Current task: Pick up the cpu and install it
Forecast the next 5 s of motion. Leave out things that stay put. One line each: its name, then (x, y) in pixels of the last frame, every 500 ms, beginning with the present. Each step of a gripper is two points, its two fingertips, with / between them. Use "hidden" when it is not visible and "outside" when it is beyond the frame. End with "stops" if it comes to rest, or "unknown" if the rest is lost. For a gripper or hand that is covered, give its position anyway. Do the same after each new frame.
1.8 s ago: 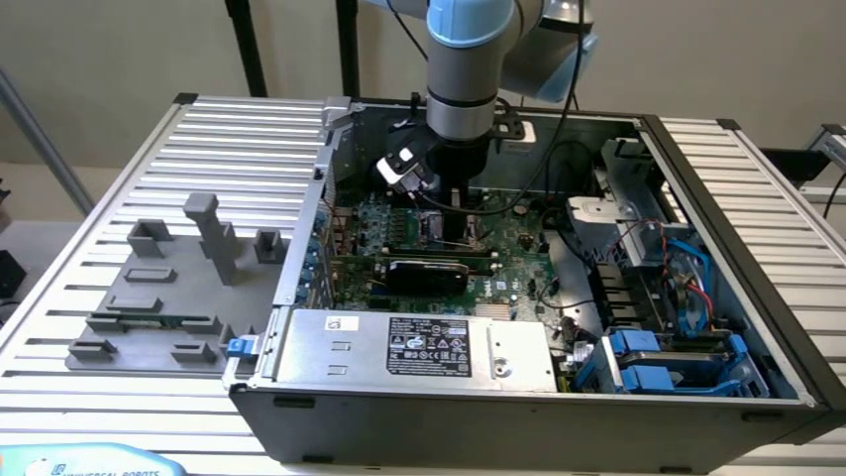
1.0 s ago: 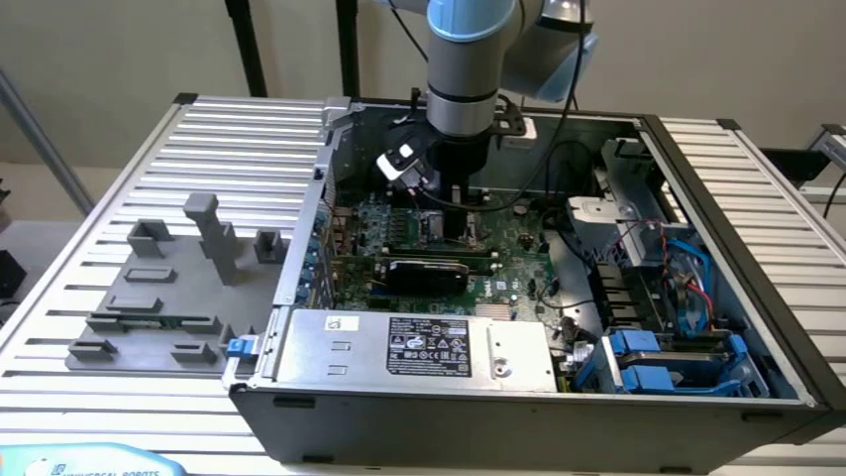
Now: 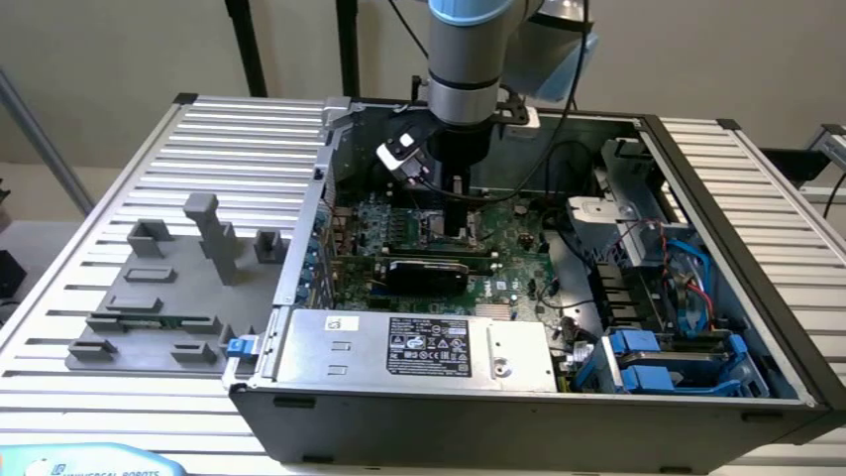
gripper: (452, 235)/(451, 205) (452, 232)/(451, 202) (452, 226)/(451, 208) (452, 220)/(452, 213) (452, 217)/(452, 216) (452, 217)/(452, 216) (452, 217)/(452, 216) (452, 217)/(452, 216) (461, 217)/(461, 217) (470, 214)/(470, 214) (481, 211)/(481, 211)

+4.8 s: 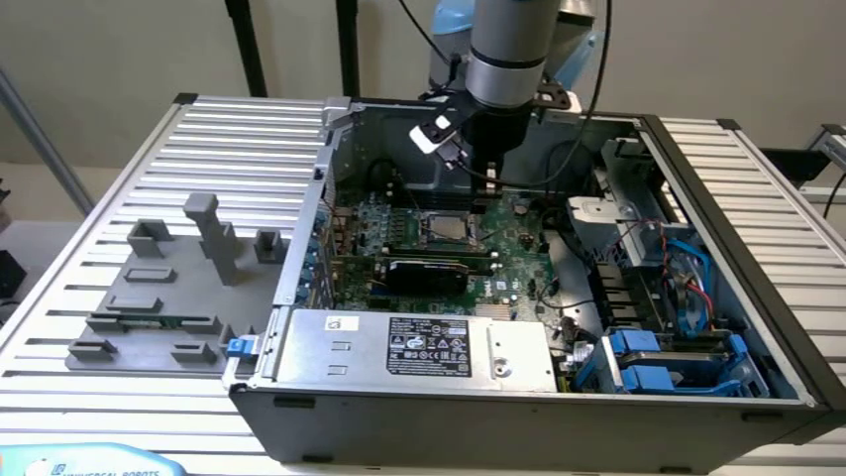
gripper: (477, 212)/(476, 212) (488, 210)/(488, 210) (502, 209)/(502, 208) (518, 209)/(518, 209) (533, 209)/(533, 209) (535, 213)/(535, 213) (533, 216)/(533, 215) (531, 215)/(531, 215) (524, 215)/(524, 215) (516, 215)/(516, 214) (506, 214)/(506, 213)

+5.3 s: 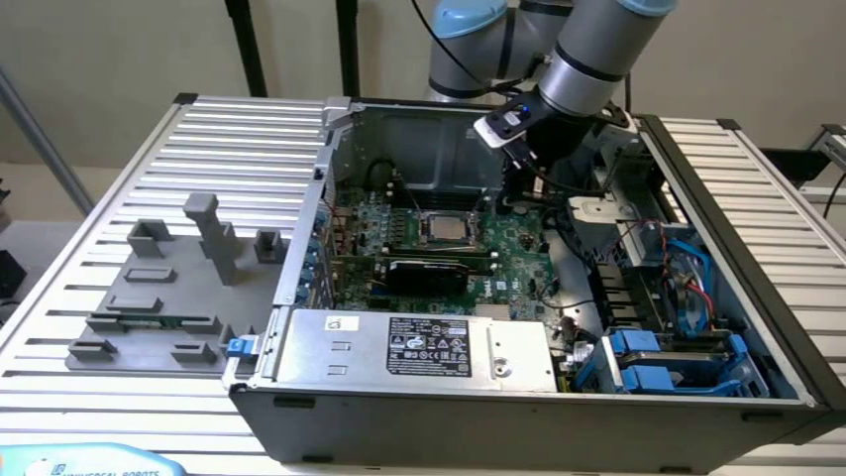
metal CPU socket retention bracket: (478, 214) (475, 213) (471, 213) (467, 215) (462, 216) (458, 217) (453, 218) (452, 221) stops
gripper: (500, 213)/(500, 213) (491, 212)/(491, 212) (482, 211)/(482, 211) (472, 211)/(472, 210) (460, 210)/(460, 210) (447, 211)/(447, 210) (434, 212)/(434, 212) (431, 217)/(431, 217) (426, 221)/(426, 221) stops

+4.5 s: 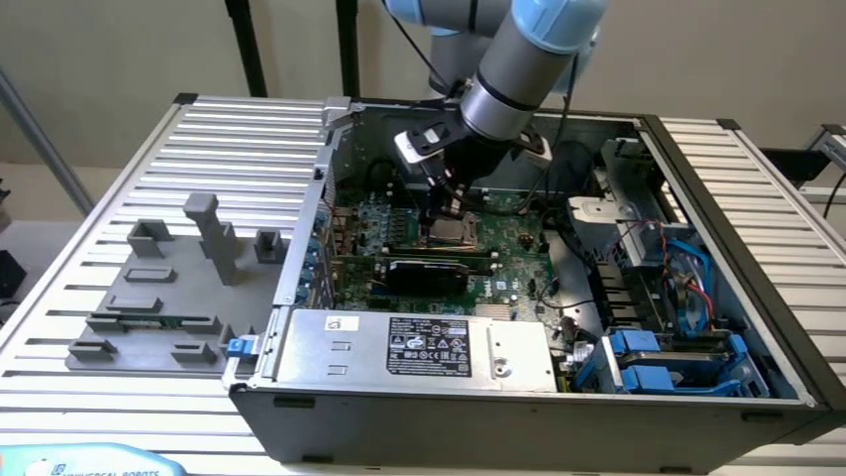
gripper: (426, 224)/(426, 223) (425, 226)/(425, 226) (424, 228)/(424, 227) (423, 229)/(423, 229) (423, 230)/(423, 230) (423, 231)/(423, 230) (423, 230)/(423, 230) (422, 226)/(422, 225) (417, 222)/(417, 222) (394, 221)/(394, 220) (382, 220)/(382, 220)

